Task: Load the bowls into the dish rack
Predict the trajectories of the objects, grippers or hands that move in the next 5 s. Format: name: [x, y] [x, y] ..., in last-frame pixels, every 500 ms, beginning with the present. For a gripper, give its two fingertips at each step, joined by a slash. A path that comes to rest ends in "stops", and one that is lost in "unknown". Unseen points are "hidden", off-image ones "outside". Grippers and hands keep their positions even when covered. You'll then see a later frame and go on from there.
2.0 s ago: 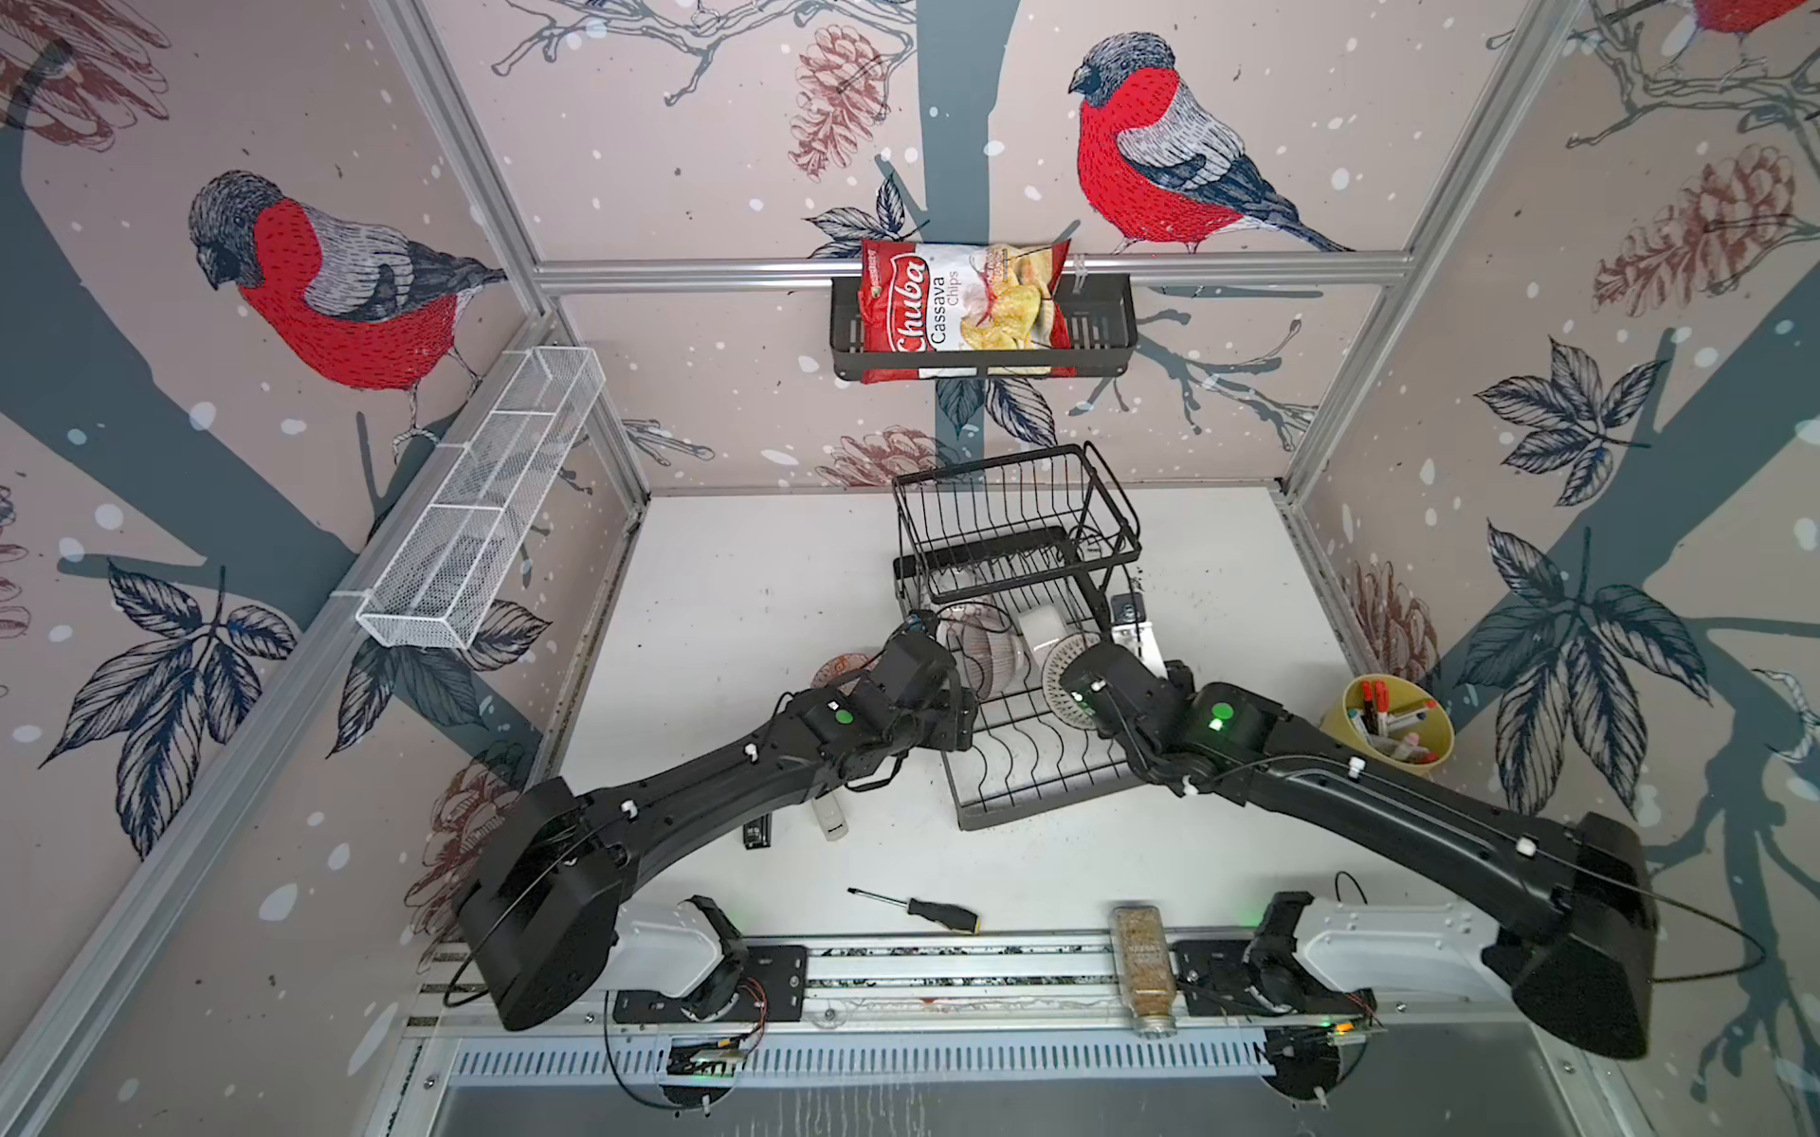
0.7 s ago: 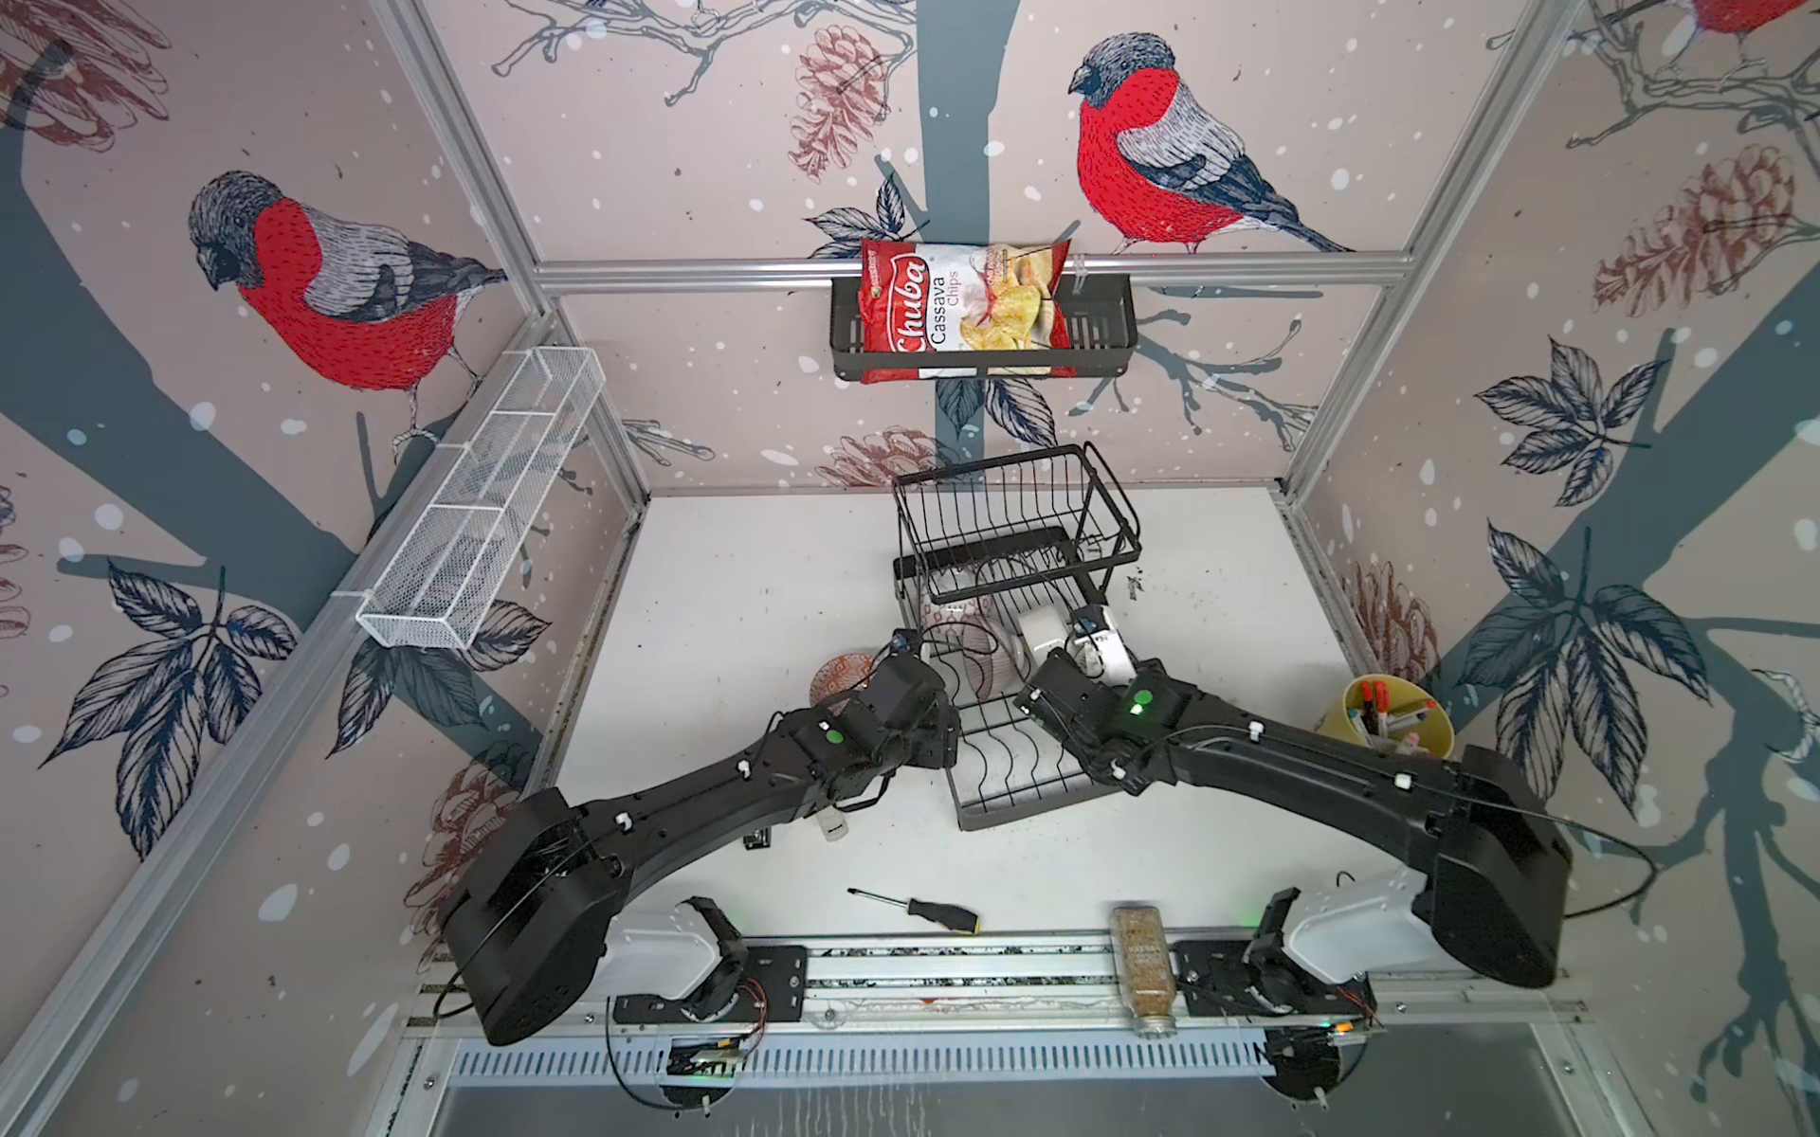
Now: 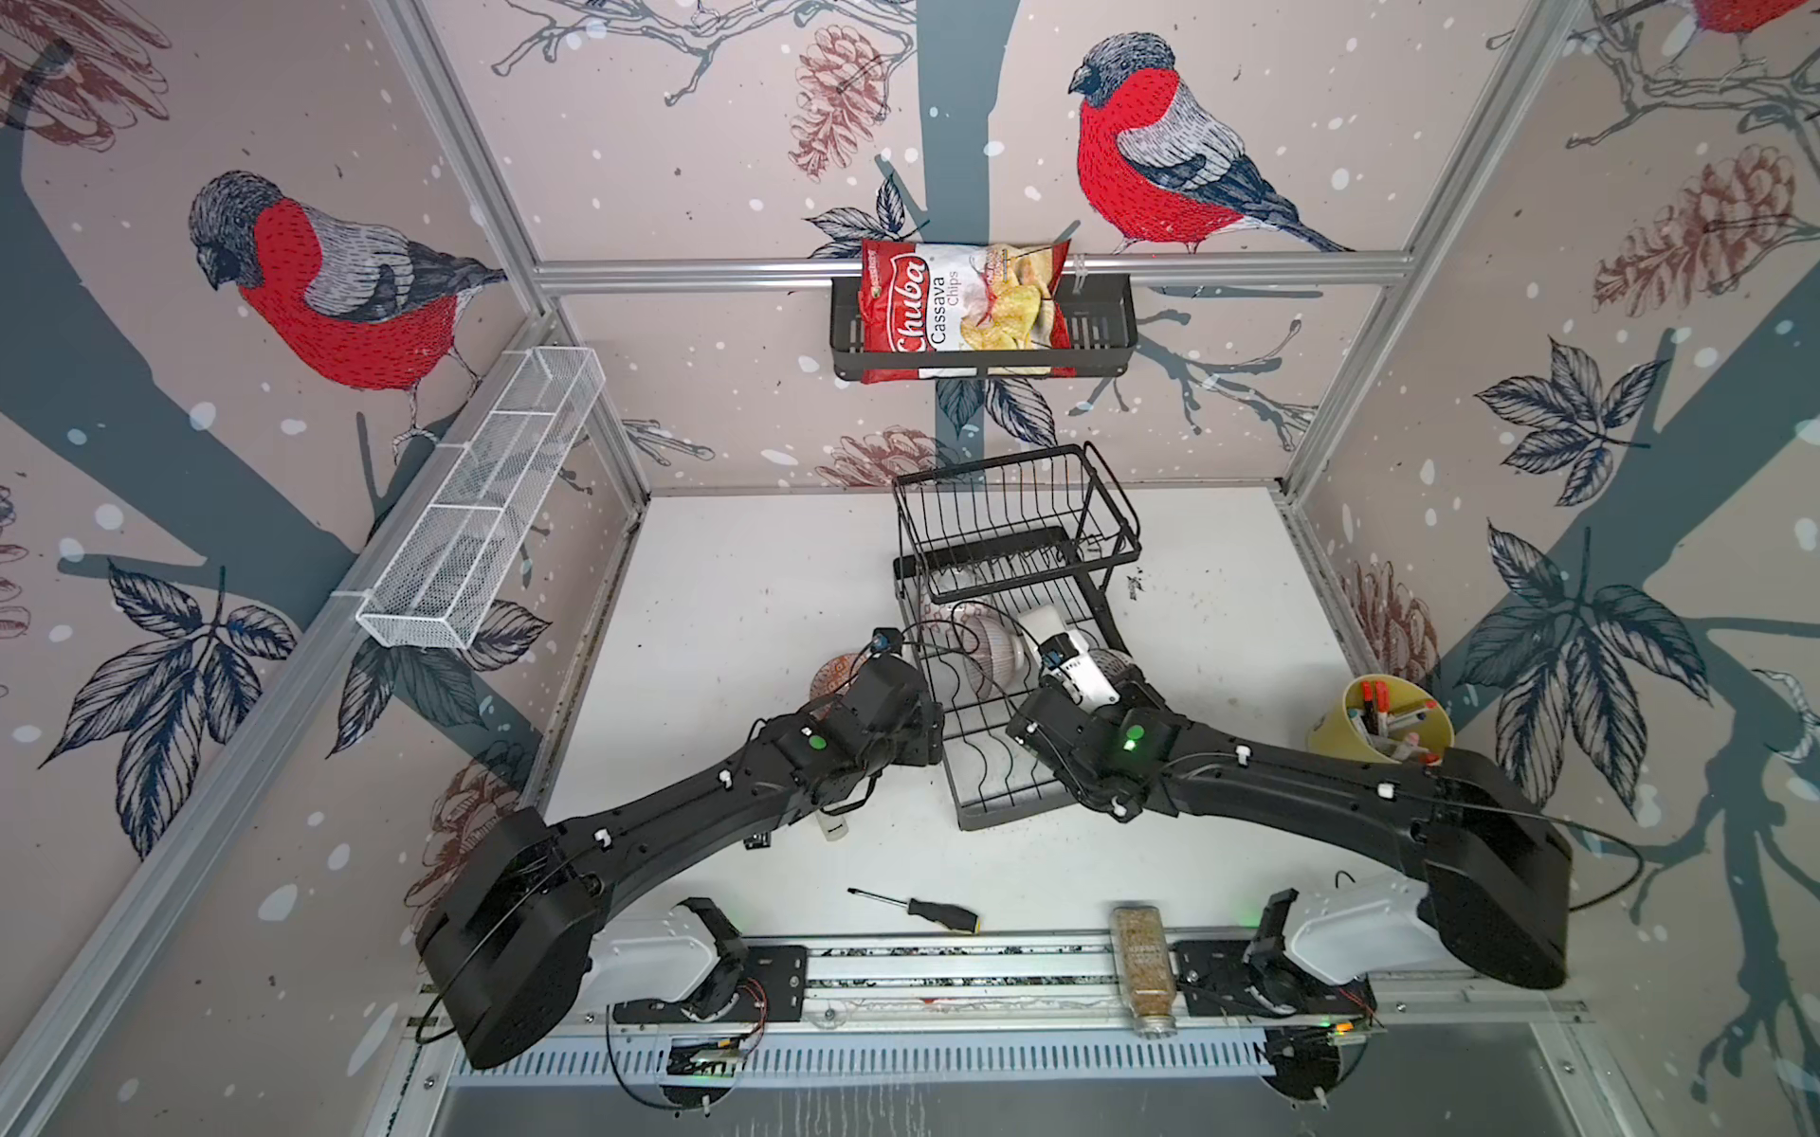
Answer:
robot's left gripper: [891, 715]/[942, 720] [884, 713]/[936, 715] [878, 716]/[930, 718] [877, 716]/[927, 717] [878, 717]/[928, 718] [876, 716]/[926, 717] [874, 716]/[924, 717] [875, 711]/[925, 711] [875, 709]/[925, 710] [874, 706]/[924, 706] [854, 702]/[908, 698]
robot's right gripper: [1132, 673]/[1135, 671] [1131, 673]/[1134, 670] [1128, 678]/[1131, 675] [1127, 679]/[1129, 677] [1126, 675]/[1129, 673] [1123, 677]/[1125, 675] [1120, 694]/[1121, 692] [1117, 695]/[1121, 687] [1105, 700]/[1131, 666] [1093, 687]/[1147, 650] [1052, 653]/[1130, 626]

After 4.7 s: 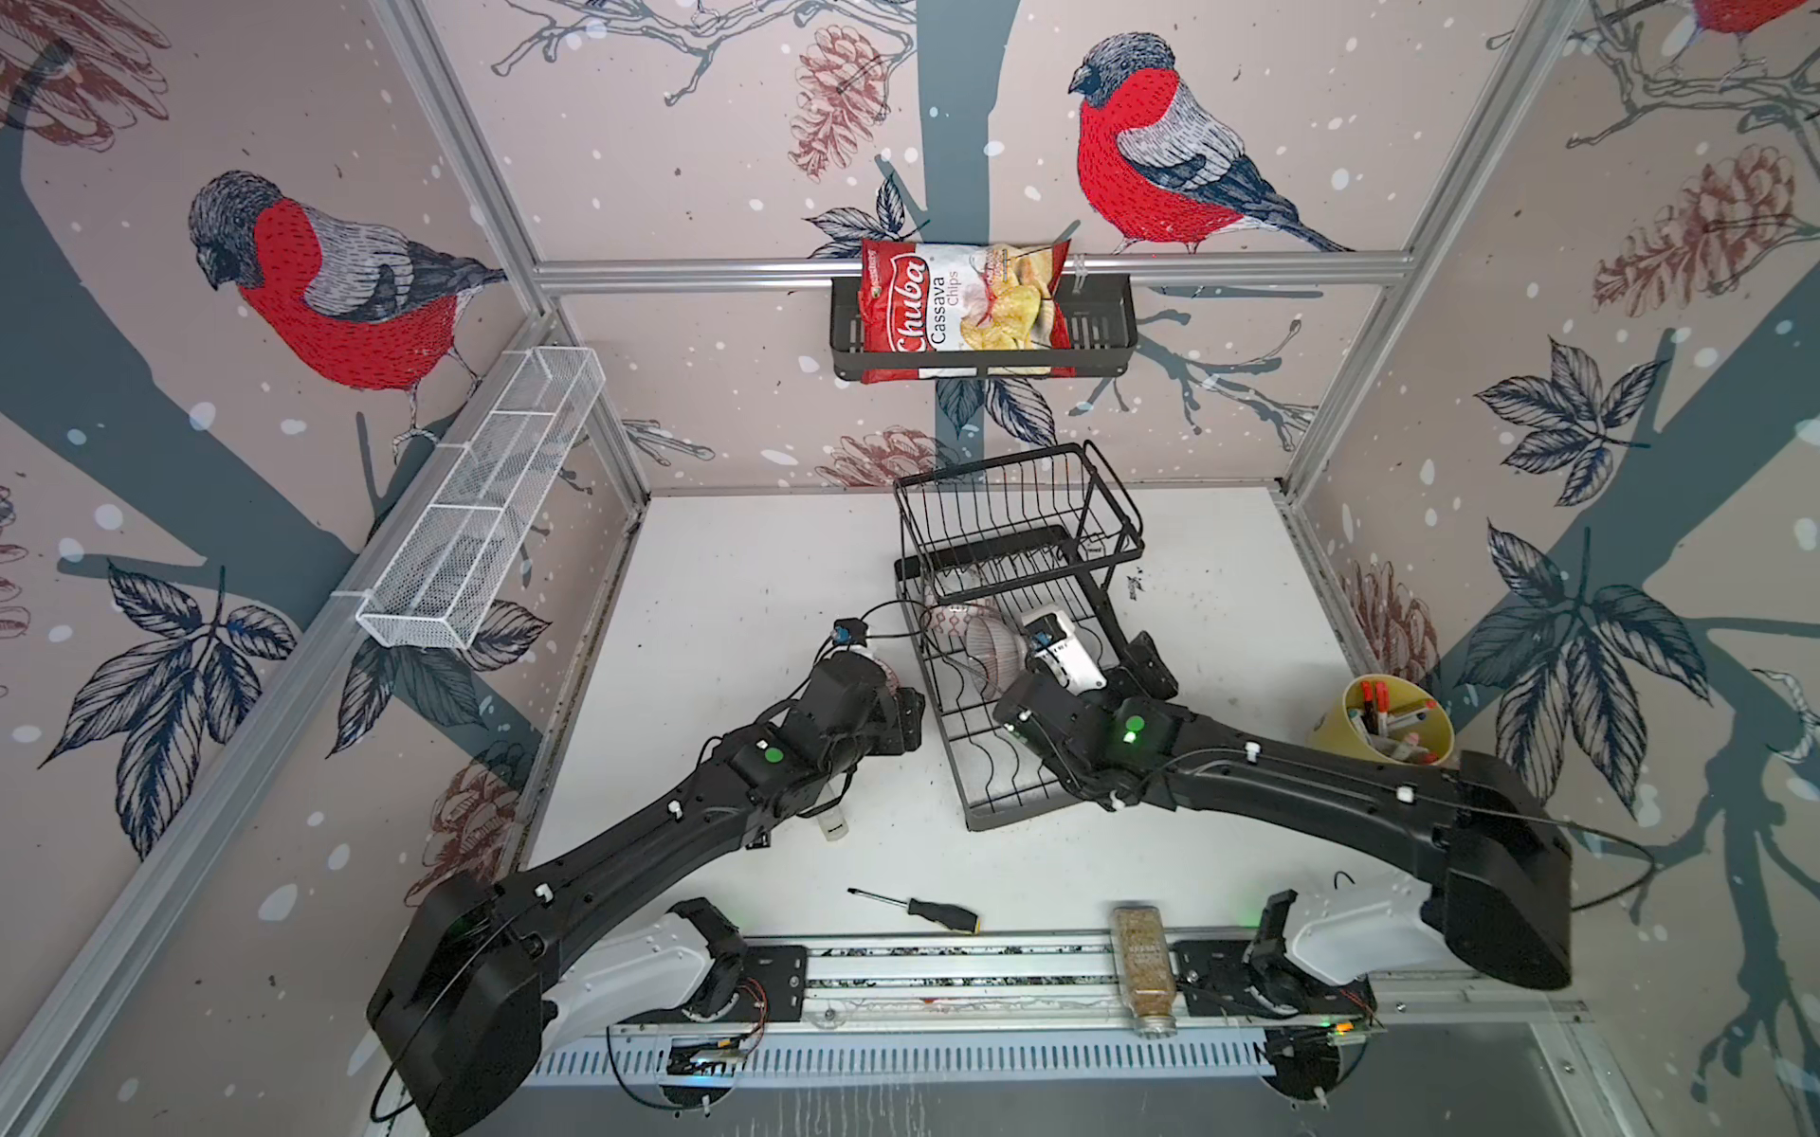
orange patterned bowl: [856, 694] [856, 694] [856, 694] [856, 694] [856, 694] [858, 694] [859, 691] [870, 679] [909, 695] [936, 699] [958, 699]
robot's left gripper: [871, 702]/[922, 701] [839, 705]/[893, 698] [797, 708]/[850, 693] [795, 701]/[838, 690] [803, 701]/[829, 695] [811, 701]/[821, 699] [814, 694]/[817, 693] [824, 678]/[827, 677] [869, 692]/[873, 692] [909, 695]/[913, 695] [918, 692]/[921, 692]
robot's right gripper: [1078, 671]/[1144, 638] [1039, 650]/[1121, 630] [1017, 656]/[1094, 641] [989, 664]/[1056, 646] [991, 665]/[1057, 647] [989, 669]/[1055, 651] [989, 670]/[1055, 651] [978, 671]/[1039, 652] [952, 684]/[1011, 663] [975, 692]/[1009, 680] [998, 683]/[1012, 679]

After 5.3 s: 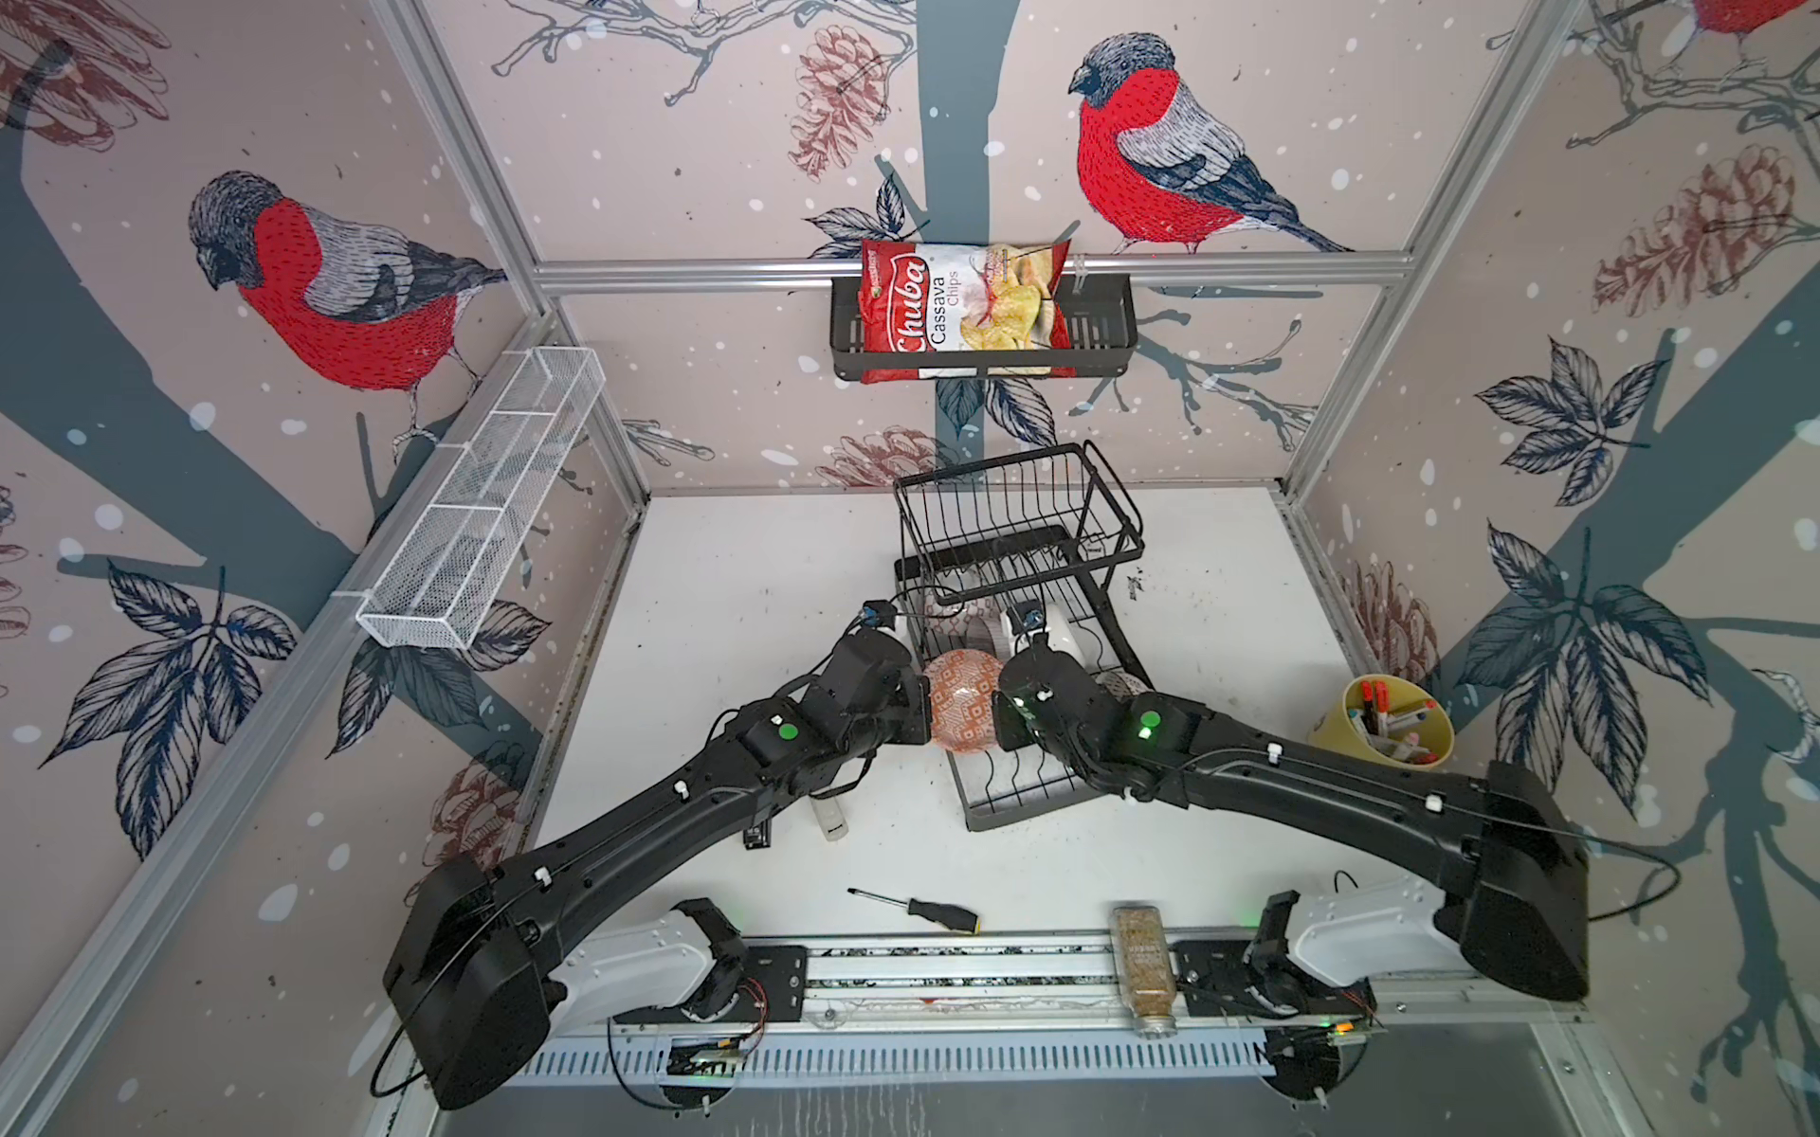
orange patterned bowl: [964, 699] [983, 699] [1037, 694] hidden hidden [1083, 702] [1086, 705] stops
robot's left gripper: [923, 693]/[926, 693] [920, 689]/[951, 689] [899, 689]/[954, 690] [881, 692]/[944, 692] [845, 689]/[911, 684] [842, 691]/[908, 686] stops
robot's right gripper: [1003, 682]/[1007, 681] [1019, 682]/[1024, 680] [1079, 677]/[1084, 676] [1108, 676]/[1113, 674] [1104, 679]/[1108, 677] [1101, 680]/[1105, 677] [1100, 684]/[1104, 682] [1103, 685]/[1106, 682] [1097, 687]/[1099, 685] [1086, 694]/[1089, 692] [1083, 695]/[1086, 693]

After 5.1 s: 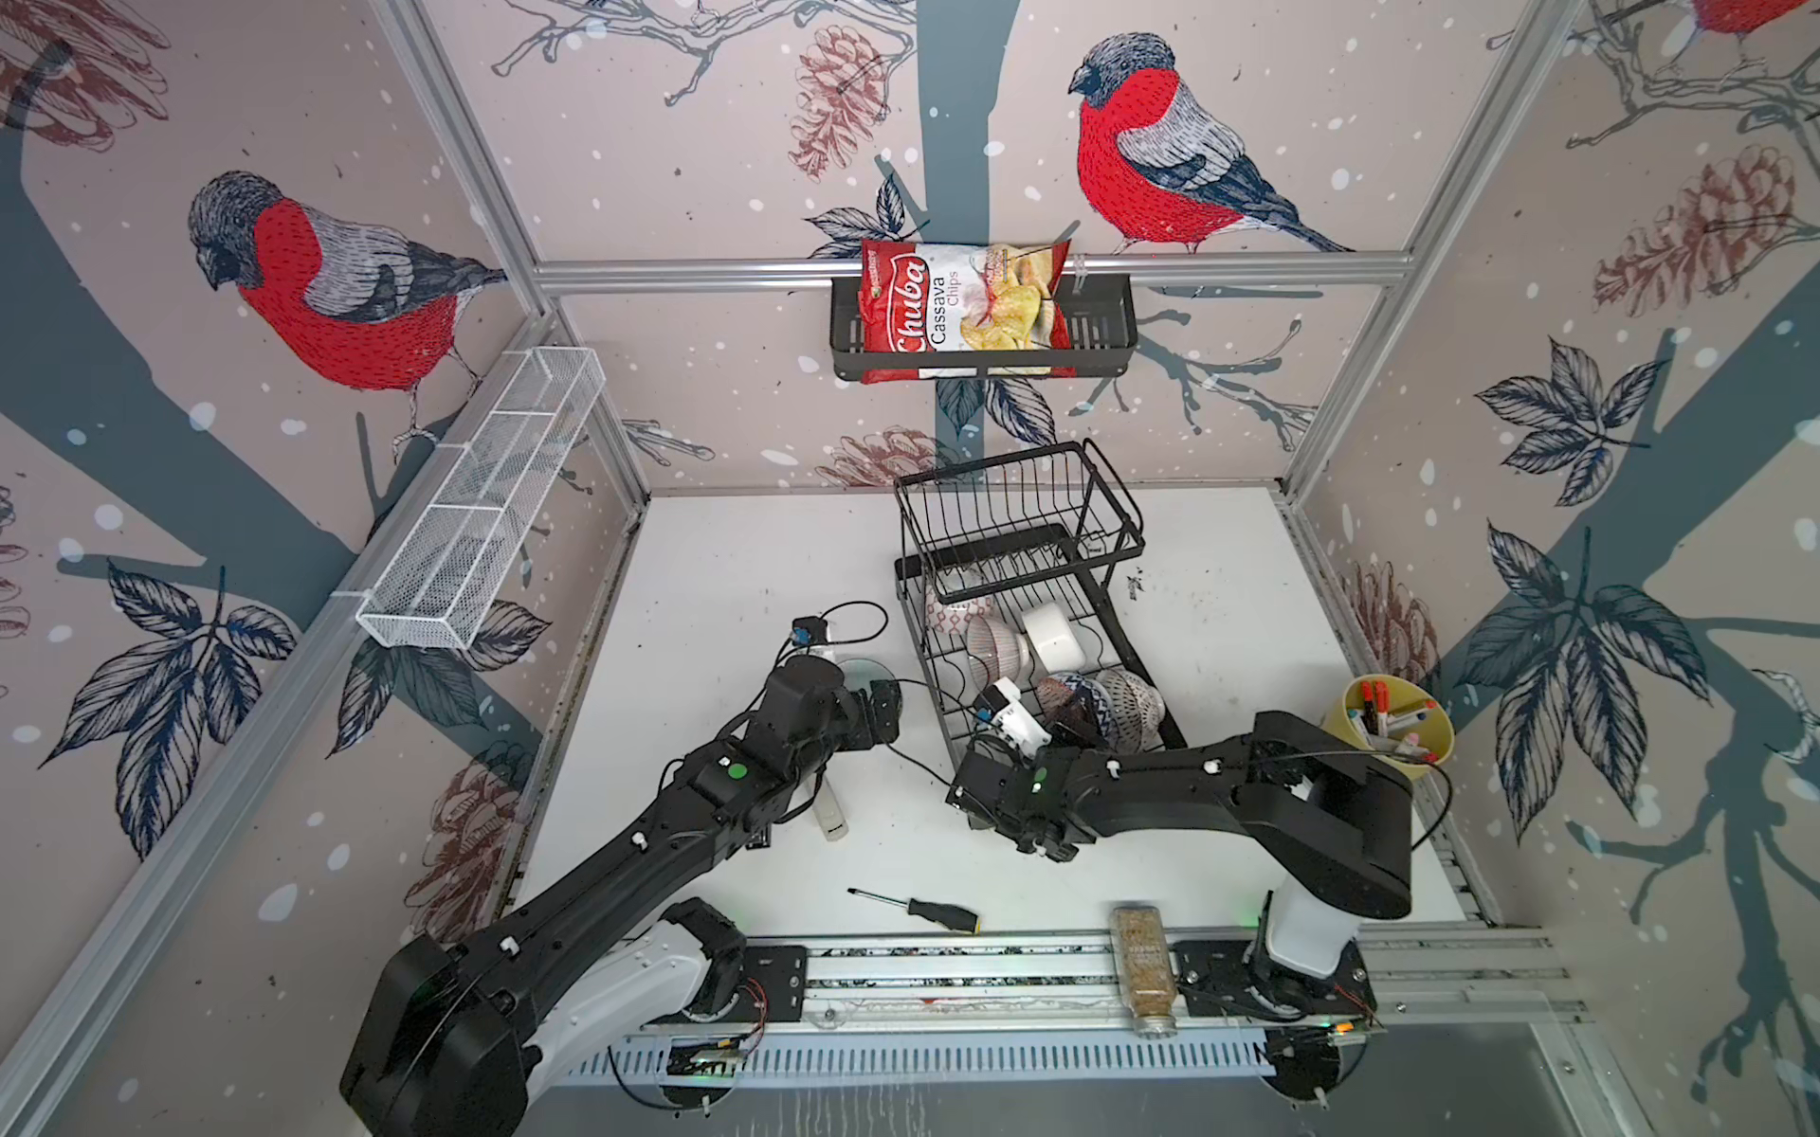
robot's left gripper: [830, 693]/[897, 688] [829, 692]/[896, 687] [827, 693]/[894, 687] [826, 692]/[893, 687] [824, 690]/[891, 684] [815, 695]/[883, 687] [796, 700]/[863, 685] [784, 694]/[848, 675] [794, 705]/[842, 691] [809, 698]/[830, 693] [818, 697]/[823, 696]
robot's right gripper: [1083, 695]/[1086, 692] [1083, 695]/[1086, 692] [1076, 710]/[1087, 695] [1067, 723]/[1093, 687] [1032, 717]/[1076, 675] [1017, 679]/[1079, 643] [1030, 661]/[1103, 630] [1037, 646]/[1114, 619] [1036, 653]/[1111, 626] stops

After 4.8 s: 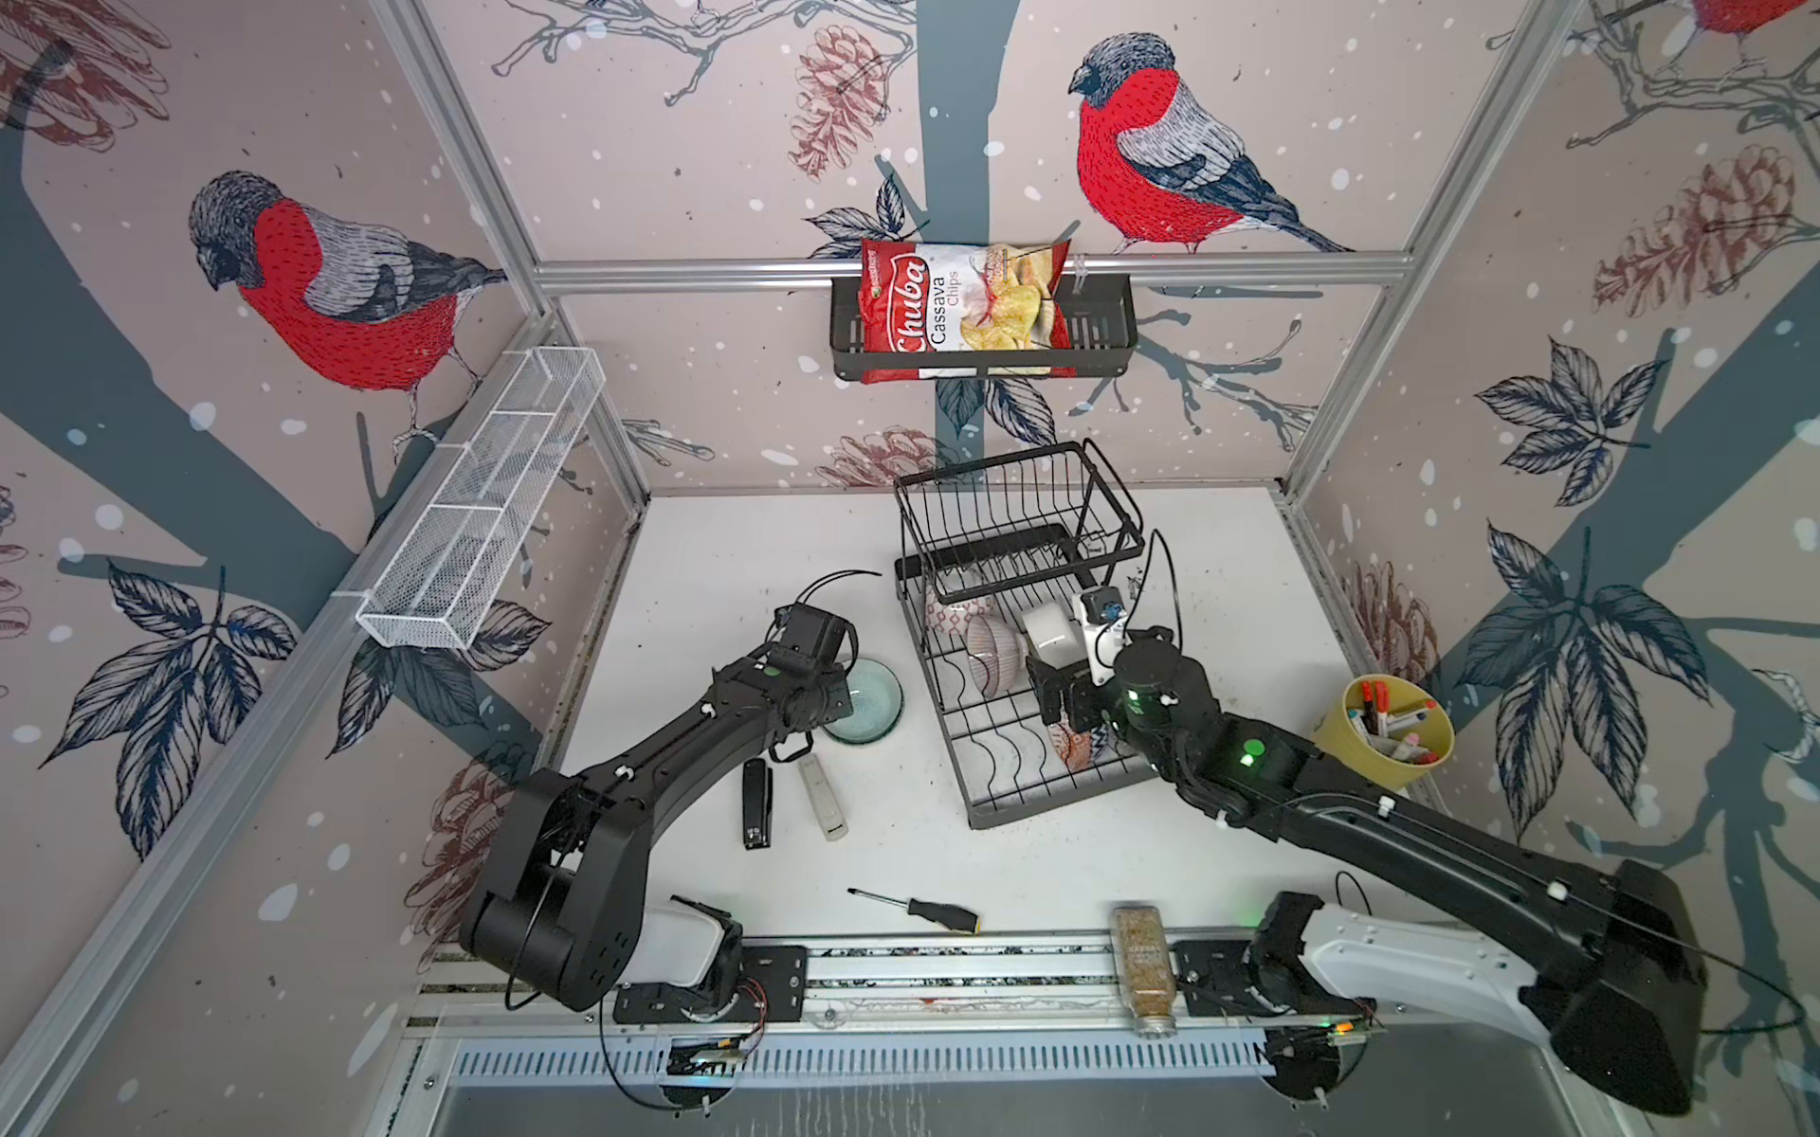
pale green bowl: [859, 696] [859, 691] [861, 685] [879, 682] [913, 691] [913, 691] [914, 692] [918, 698] [969, 704] [1011, 707] [1029, 710]
robot's left gripper: [816, 700]/[825, 697] [817, 693]/[820, 693] [815, 686]/[818, 686] [831, 678]/[834, 677] [869, 683]/[872, 683] [868, 682]/[871, 682] [869, 682]/[872, 682] [861, 682]/[889, 681] [836, 679]/[897, 678] [819, 685]/[881, 680] [815, 687]/[875, 681]
robot's right gripper: [1029, 660]/[1101, 633] [1025, 663]/[1096, 636] [1018, 666]/[1088, 639] [982, 680]/[1039, 650] [947, 673]/[981, 655] [947, 680]/[969, 669] [944, 674]/[953, 669] [949, 673]/[954, 671] [979, 676]/[984, 674] [1032, 679]/[1036, 677] [1048, 691]/[1051, 688]

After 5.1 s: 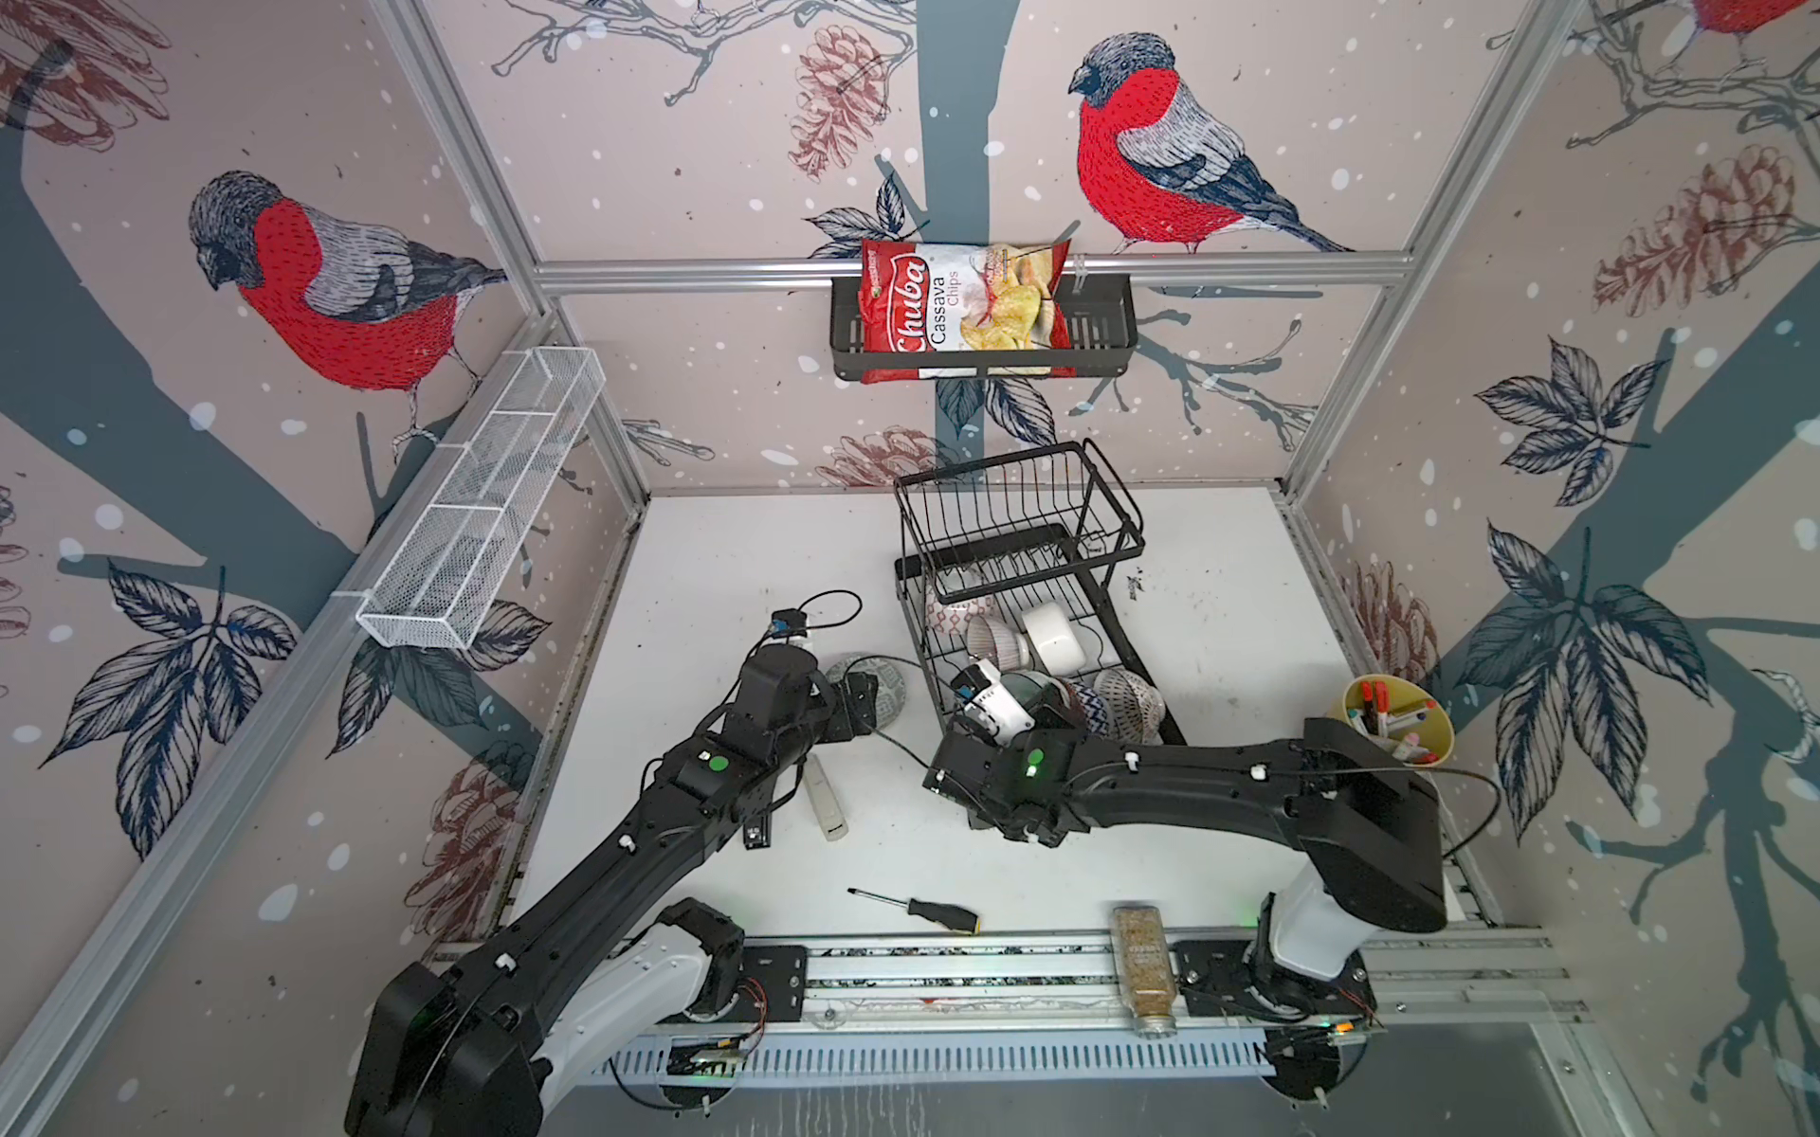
robot's right gripper: [1049, 691]/[1052, 689] [1058, 694]/[1060, 691] [1062, 693]/[1065, 690] [1070, 690]/[1073, 688] [1068, 695]/[1070, 692] [1055, 704]/[1057, 701] [1037, 718]/[1049, 698] [1020, 727]/[1045, 690] [999, 714]/[1036, 672] [976, 677]/[1043, 633] [991, 650]/[1065, 621]

